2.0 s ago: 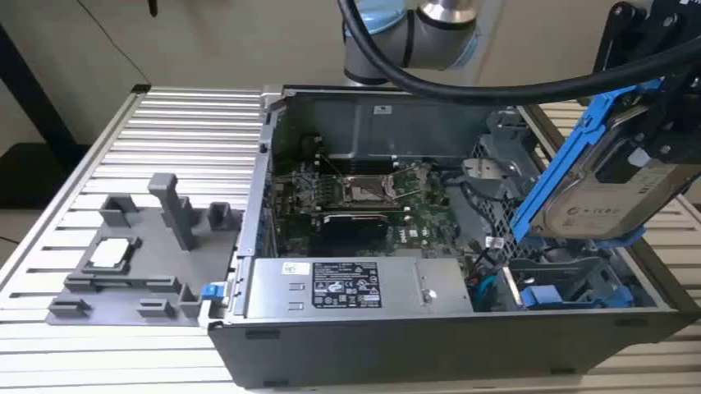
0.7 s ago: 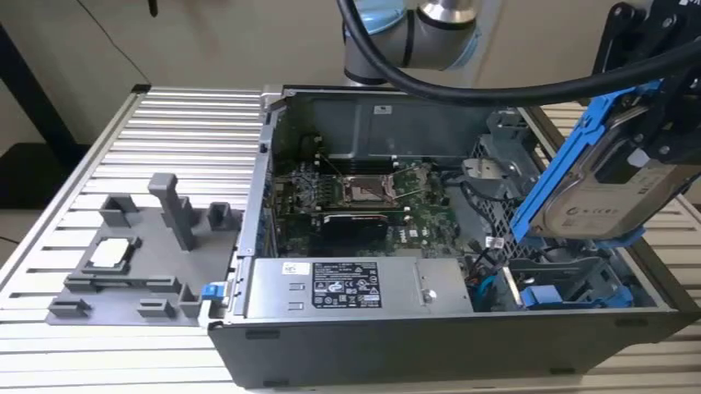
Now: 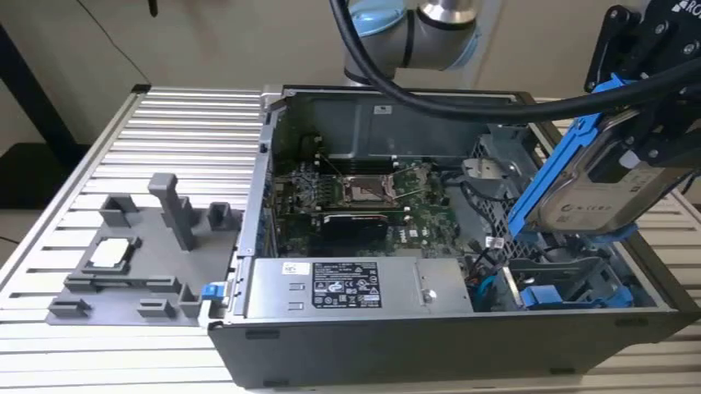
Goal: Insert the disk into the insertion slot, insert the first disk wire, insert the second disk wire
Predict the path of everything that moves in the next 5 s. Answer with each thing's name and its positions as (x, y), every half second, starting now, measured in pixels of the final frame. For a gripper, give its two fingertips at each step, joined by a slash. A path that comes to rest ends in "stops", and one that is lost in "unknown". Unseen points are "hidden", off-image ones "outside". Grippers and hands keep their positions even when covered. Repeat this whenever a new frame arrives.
hard disk in blue caddy: (603, 167) (601, 171) (600, 175) (601, 180) (601, 185) (601, 191) (601, 198) (600, 205) (598, 212) (596, 217) (595, 220)
gripper: (588, 156)/(604, 175) (586, 160)/(601, 179) (584, 164)/(598, 184) (585, 169)/(599, 189) (586, 173)/(600, 193) (587, 178)/(601, 198) (588, 186)/(602, 206) (587, 193)/(601, 214) (585, 199)/(599, 219) (584, 203)/(598, 223) (583, 206)/(596, 227)

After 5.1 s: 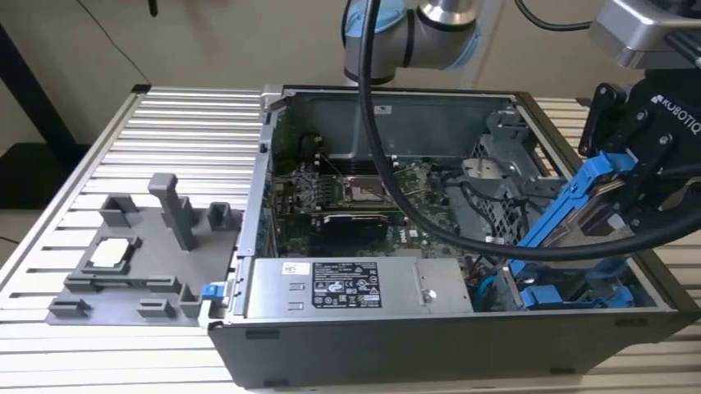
hard disk in blue caddy: (595, 221) (595, 224) (595, 226) (593, 230) (591, 234) (587, 239) (583, 245) (579, 251) (576, 257) (572, 261) (571, 263)
gripper: (583, 207)/(596, 227) (583, 208)/(596, 228) (584, 209)/(598, 229) (584, 213)/(596, 233) (581, 216)/(594, 236) (578, 221)/(590, 241) (573, 227)/(585, 247) (569, 233)/(580, 253) (564, 238)/(575, 258) (560, 243)/(571, 263) (558, 246)/(569, 266)

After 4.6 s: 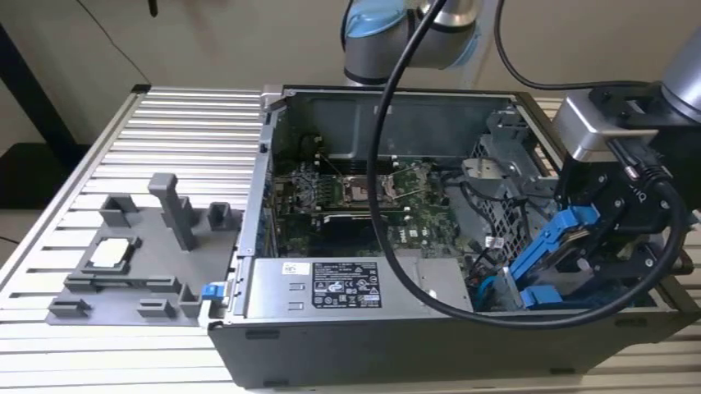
hard disk in blue caddy: (572, 262) (571, 263) (569, 267) (564, 276) (558, 284) stops
gripper: (560, 244)/(570, 264) (558, 246)/(569, 266) (558, 246)/(569, 266) (559, 240)/(574, 267) (565, 231)/(581, 260) (570, 216)/(594, 256) (572, 209)/(597, 248) (579, 208)/(603, 247) (588, 206)/(613, 245) (592, 201)/(618, 239) (588, 192)/(612, 228)

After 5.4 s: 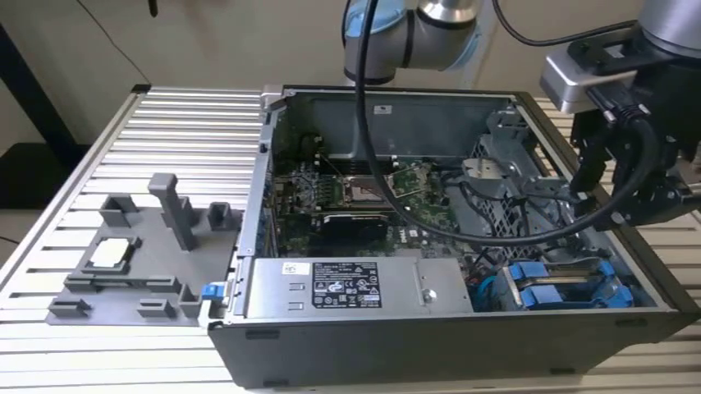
gripper: (582, 187)/(607, 221) (578, 187)/(602, 220) (579, 188)/(603, 221) (579, 189)/(603, 222) (584, 199)/(596, 215) (587, 204)/(592, 211) (586, 206)/(591, 213) (582, 210)/(587, 216) (583, 211)/(588, 218) (584, 214)/(589, 221) (584, 218)/(589, 225)

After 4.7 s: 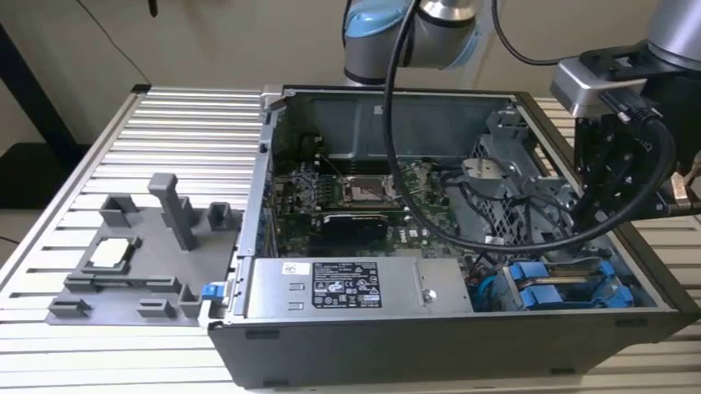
black disk wire: (542, 219) (545, 221) (546, 223) (547, 225) (548, 226) (549, 226) (549, 228) stops
gripper: (584, 216)/(589, 223) (585, 218)/(590, 225) (588, 220)/(593, 227) (587, 223)/(592, 229) (585, 228)/(590, 234) (585, 231)/(589, 238) (584, 235)/(588, 242) (584, 242)/(589, 249) (585, 245)/(590, 252) stops

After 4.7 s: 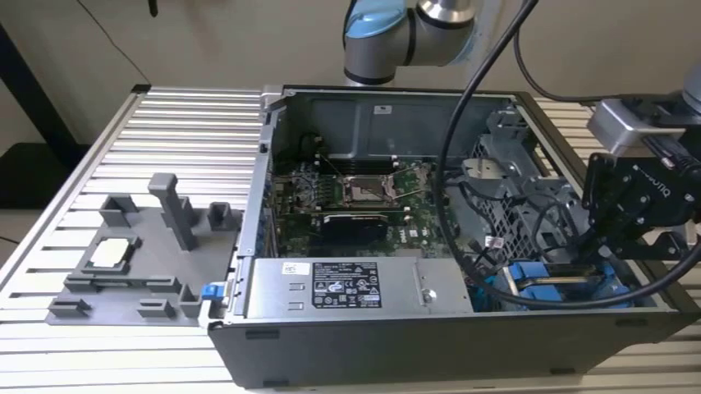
gripper: (585, 248)/(590, 255) (586, 250)/(590, 257) (585, 251)/(590, 258) (585, 252)/(589, 259) (583, 254)/(588, 261) (581, 256)/(585, 263) (578, 254)/(586, 267) (582, 249)/(591, 262) (588, 243)/(597, 256) (596, 233)/(606, 246) (606, 223)/(616, 236)

